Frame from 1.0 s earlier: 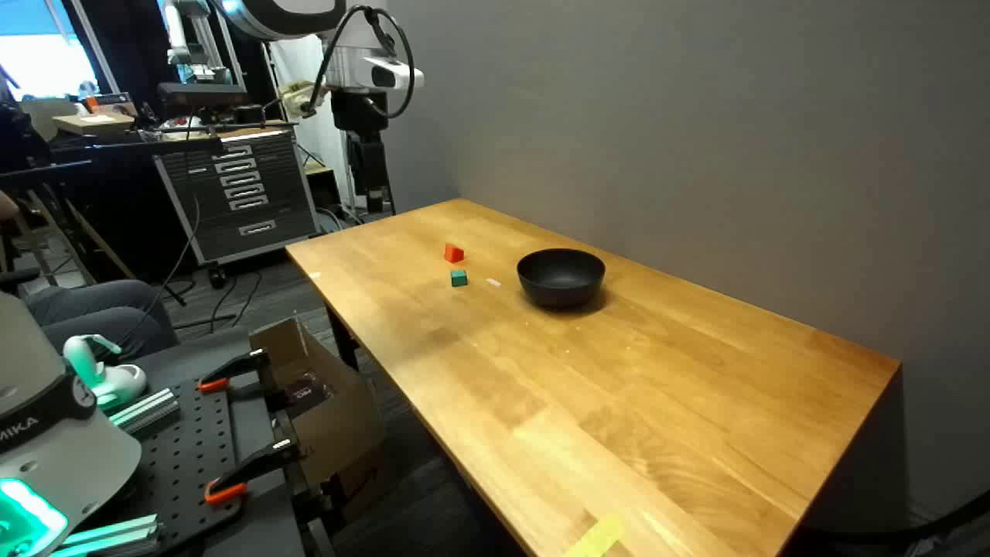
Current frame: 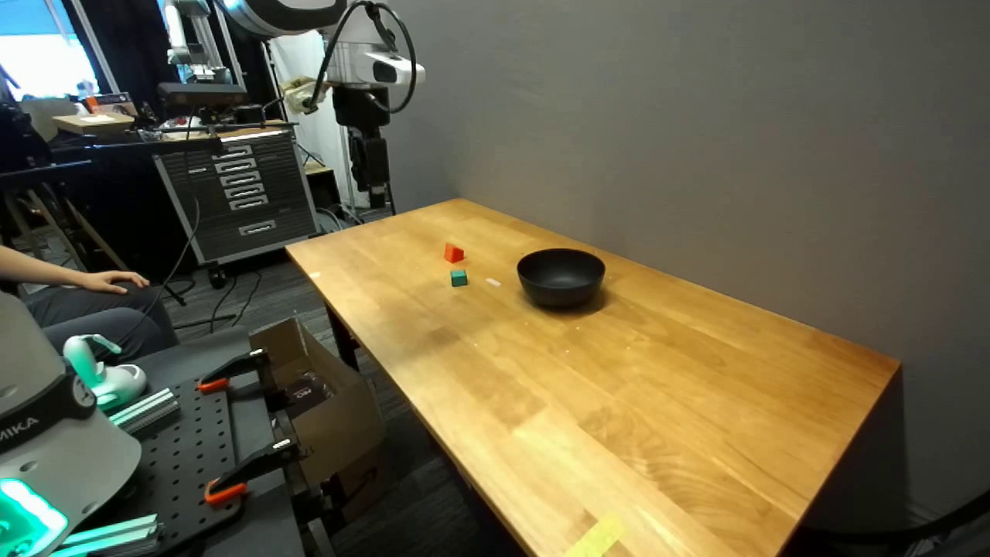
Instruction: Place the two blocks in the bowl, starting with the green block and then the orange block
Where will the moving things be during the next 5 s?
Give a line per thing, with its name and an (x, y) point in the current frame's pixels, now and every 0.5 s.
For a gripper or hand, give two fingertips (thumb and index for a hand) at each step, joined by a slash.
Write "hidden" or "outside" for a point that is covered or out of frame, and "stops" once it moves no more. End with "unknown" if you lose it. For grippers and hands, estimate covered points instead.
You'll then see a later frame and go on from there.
green block: (458, 278) (458, 278) (458, 278) (458, 278) (464, 277) (472, 275) (489, 275) (521, 277) (548, 279) (560, 280) (560, 280)
human hand on the left: outside (38, 187)/(51, 201) (96, 183)/(105, 198) (110, 184)/(123, 199) (89, 185)/(106, 198) (60, 185)/(79, 195) (42, 187)/(63, 196) (42, 191)/(62, 202) (24, 193)/(39, 204) (36, 186)/(47, 193) (91, 174)/(106, 178)
gripper: (379, 208)/(366, 192) (395, 223)/(380, 206) (426, 260)/(411, 244) (444, 280)/(430, 265) (466, 283)/(453, 271) (472, 284)/(467, 279) (506, 258)/(502, 255) (542, 224)/(536, 224) (539, 243)/(528, 238) (454, 228)/(444, 215) (441, 239)/(429, 224)

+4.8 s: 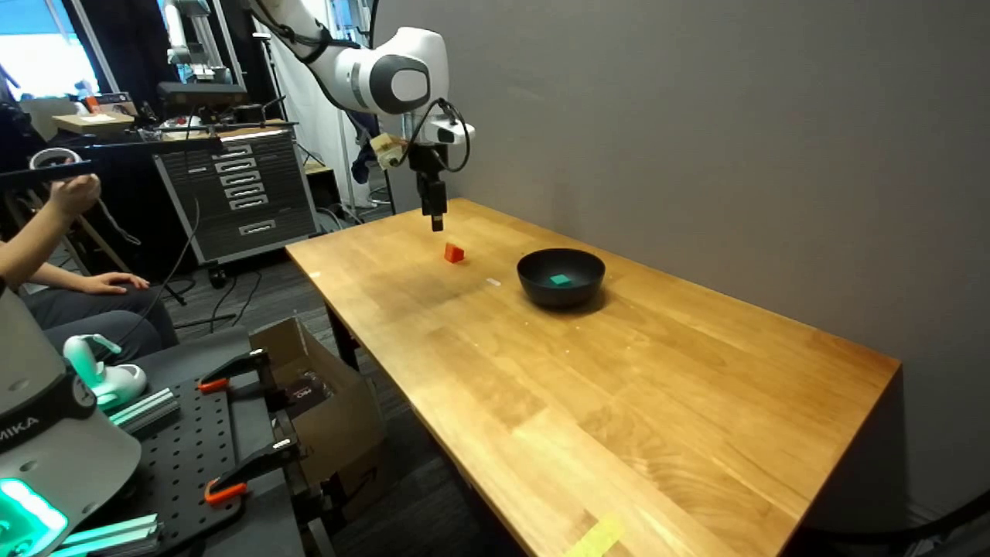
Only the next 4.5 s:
orange block: (453, 252) (453, 252) (453, 252) (453, 252) (453, 250) (473, 248) (505, 245) (538, 243) (553, 278) (557, 288)
human hand on the left: (82, 176)/(97, 181) (105, 169)/(118, 174) (127, 162)/(139, 167) (135, 158)/(147, 164) (119, 166)/(131, 171) (109, 175)/(124, 181) (107, 180)/(127, 191) (105, 185)/(130, 200) (98, 183)/(111, 198) (37, 189)/(44, 200)
gripper: (438, 230)/(428, 215) (450, 255)/(436, 240) (452, 269)/(437, 254) (452, 265)/(435, 251) (454, 262)/(442, 253) (474, 262)/(465, 257) (513, 252)/(504, 250) (536, 252)/(529, 251) (557, 256)/(548, 255) (521, 249)/(506, 241)

